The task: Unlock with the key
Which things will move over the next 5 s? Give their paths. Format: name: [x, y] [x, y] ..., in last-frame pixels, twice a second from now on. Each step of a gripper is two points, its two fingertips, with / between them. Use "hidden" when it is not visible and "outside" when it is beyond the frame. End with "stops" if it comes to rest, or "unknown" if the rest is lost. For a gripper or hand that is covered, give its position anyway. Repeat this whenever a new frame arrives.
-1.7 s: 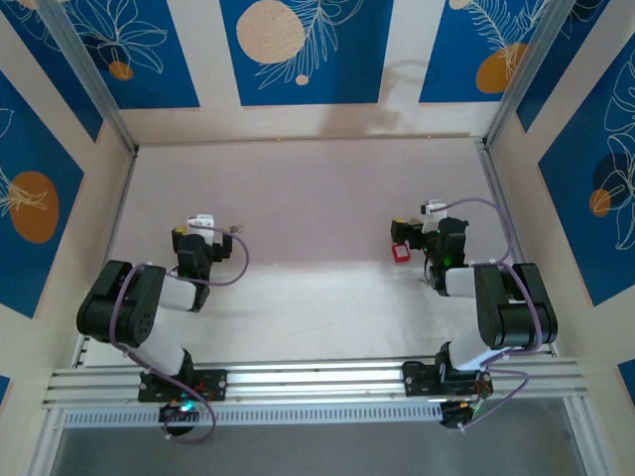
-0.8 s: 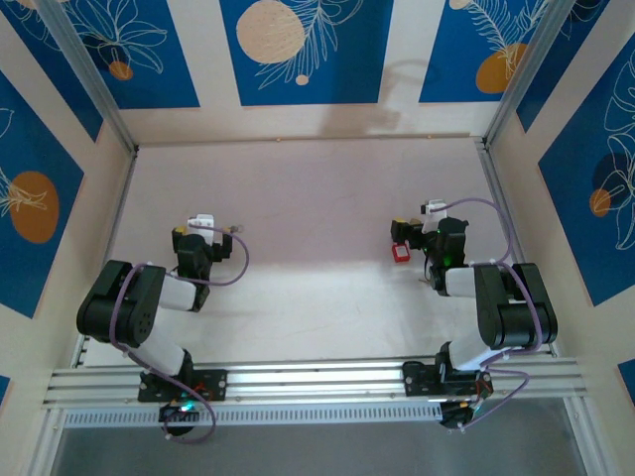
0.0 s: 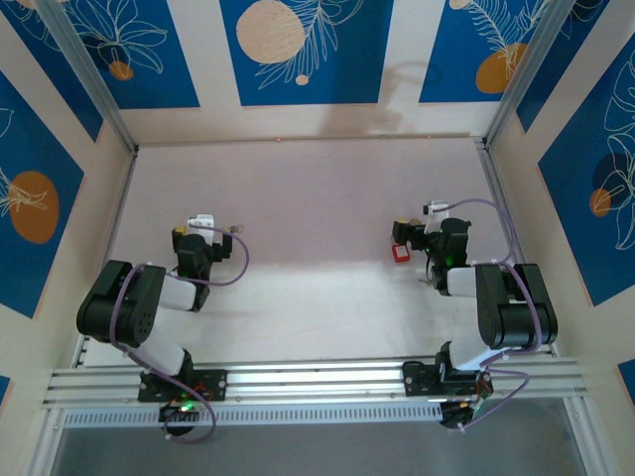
robot's left gripper: [186, 228]/[221, 230] [186, 228]/[221, 230] [186, 228]/[221, 230] [186, 228]/[221, 230] [187, 228]/[221, 230] [187, 228]/[222, 230] [187, 228]/[222, 230] [180, 219]/[216, 219] [122, 200]/[163, 184] [183, 223]/[210, 214] [195, 234]/[219, 226]
robot's right gripper: [400, 220]/[432, 218] [400, 220]/[431, 218] [400, 221]/[431, 218] [400, 221]/[431, 218] [400, 221]/[431, 218] [400, 221]/[431, 218] [400, 221]/[431, 218] [407, 209]/[440, 210] [436, 176]/[460, 196] [393, 243]/[416, 249] [392, 253]/[413, 256]

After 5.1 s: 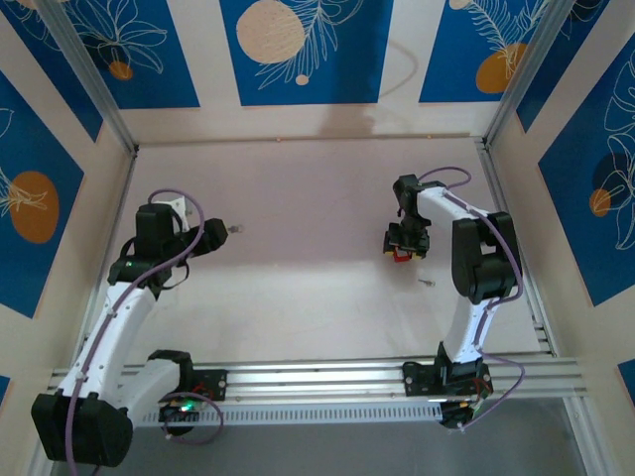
red padlock: [401, 249] [392, 248] [391, 248] [391, 249] [396, 248] [401, 247] [396, 245] hidden hidden [315, 251] [311, 253]
robot's left gripper: [197, 235]/[221, 227] [201, 236]/[223, 228] [202, 239]/[224, 231] [207, 240]/[227, 232] [211, 242]/[230, 233] [214, 241]/[233, 233] [219, 242]/[238, 234] [238, 232]/[254, 225] [281, 237]/[290, 232] [302, 244]/[309, 240] [301, 240]/[307, 238]
robot's right gripper: [392, 254]/[411, 257] [380, 254]/[396, 254] [392, 240]/[412, 246] [380, 248]/[399, 253] [390, 251]/[408, 256] [393, 252]/[411, 256] [393, 251]/[405, 252] [362, 256]/[374, 254] [329, 261]/[340, 257] [317, 263]/[329, 258] [315, 266]/[327, 261]

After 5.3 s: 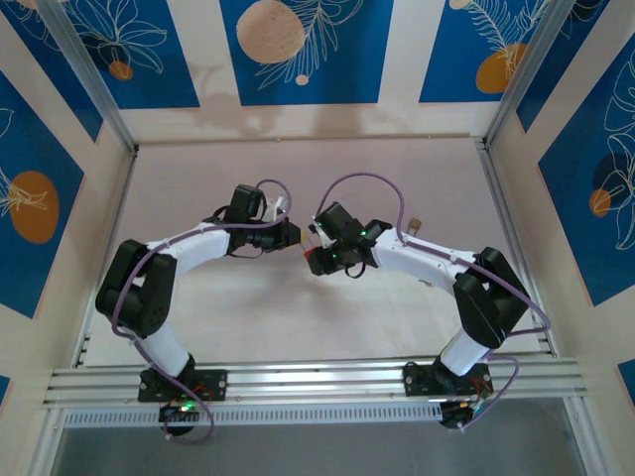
red padlock: [311, 253] [298, 252] [281, 250] hidden hidden hidden hidden [282, 259] hidden hidden [288, 280]
robot's left gripper: [304, 240]/[305, 240] [294, 231]/[294, 231] [283, 234]/[283, 234] [287, 240]/[287, 240] [295, 248]/[300, 252] [299, 242]/[319, 254] [286, 243]/[309, 249] [285, 251]/[306, 257] [282, 267]/[300, 269] [301, 285]/[320, 287] [278, 275]/[301, 277]
robot's right gripper: [315, 265]/[326, 260] [321, 263]/[342, 256] [360, 251]/[381, 252] [363, 251]/[384, 254] [366, 249]/[387, 252] [369, 248]/[389, 251] [366, 250]/[389, 253] stops

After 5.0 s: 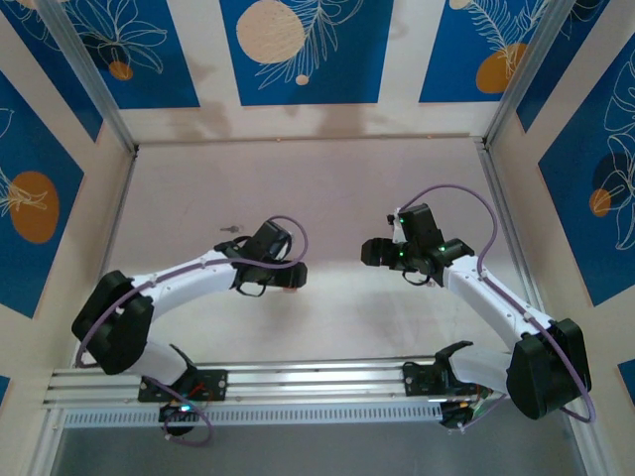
robot's left gripper: [278, 274]/[301, 277] [285, 287]/[307, 288] [312, 277]/[333, 278] [249, 219]/[272, 215] [229, 220]/[251, 215] [231, 234]/[252, 228] [248, 239]/[266, 234] [253, 219]/[264, 220] [248, 229]/[257, 233] [249, 231]/[255, 233] [250, 234]/[254, 235]
robot's right gripper: [366, 254]/[389, 256] [366, 253]/[389, 256] [367, 253]/[390, 255] [366, 254]/[387, 256] [362, 257]/[383, 259] [355, 259]/[376, 261] [353, 257]/[374, 259] [354, 257]/[374, 258] [359, 255]/[379, 257] stops

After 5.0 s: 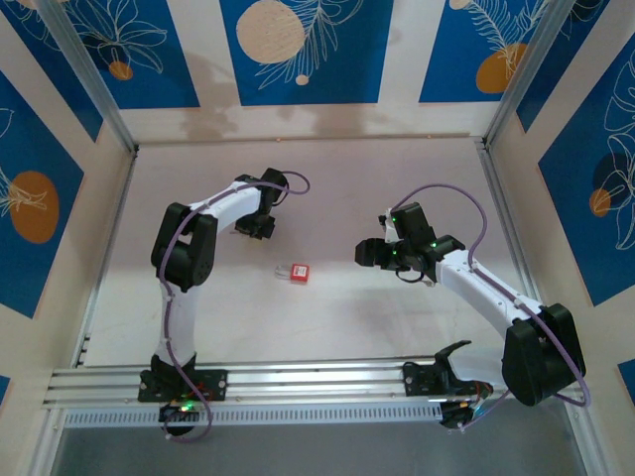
silver key with ring: [242, 232] [241, 232] [241, 232] [241, 232] [241, 233] hidden hidden hidden hidden [273, 250] [275, 249]
robot's left gripper: [250, 234]/[254, 235] [252, 231]/[252, 231] [247, 223]/[257, 227] [250, 232]/[255, 234] [251, 234]/[251, 234] [264, 228]/[266, 229] [227, 230]/[244, 230] [250, 244]/[265, 242] [269, 250]/[284, 248] [267, 244]/[286, 242] [258, 235]/[281, 232]
robot's right gripper: [359, 255]/[379, 257] [359, 255]/[379, 257] [358, 254]/[378, 256] [358, 255]/[378, 258] [358, 255]/[378, 258] [356, 258]/[376, 260] [355, 258]/[377, 260] [355, 259]/[377, 260] [347, 254]/[369, 256] [340, 247]/[361, 248] [332, 252]/[353, 252]

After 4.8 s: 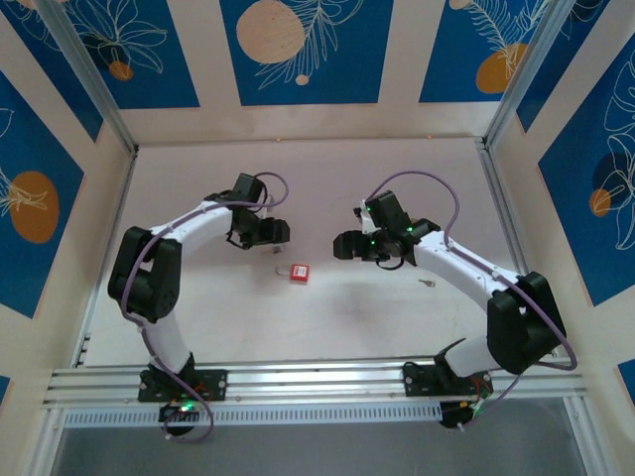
silver key with ring: [275, 249] [275, 249] [274, 249] [272, 250] [266, 252] [266, 250] [271, 245] [274, 242] [285, 238] [300, 228] [305, 227]
robot's left gripper: [265, 242]/[285, 240] [244, 242]/[268, 238] [223, 257]/[250, 250] [220, 261]/[247, 254] [219, 261]/[247, 253] [218, 261]/[245, 253] [215, 257]/[243, 249] [212, 248]/[240, 241] [214, 240]/[239, 234] [257, 239]/[279, 246] [286, 233]/[303, 248]
robot's right gripper: [337, 250]/[359, 251] [308, 246]/[327, 244] [278, 245]/[293, 244] [273, 249]/[285, 248] [275, 251]/[280, 250] [275, 248]/[276, 248] [276, 239]/[276, 239] [278, 235]/[279, 235] [289, 230]/[290, 230] [305, 222]/[306, 222] [312, 219]/[313, 219]

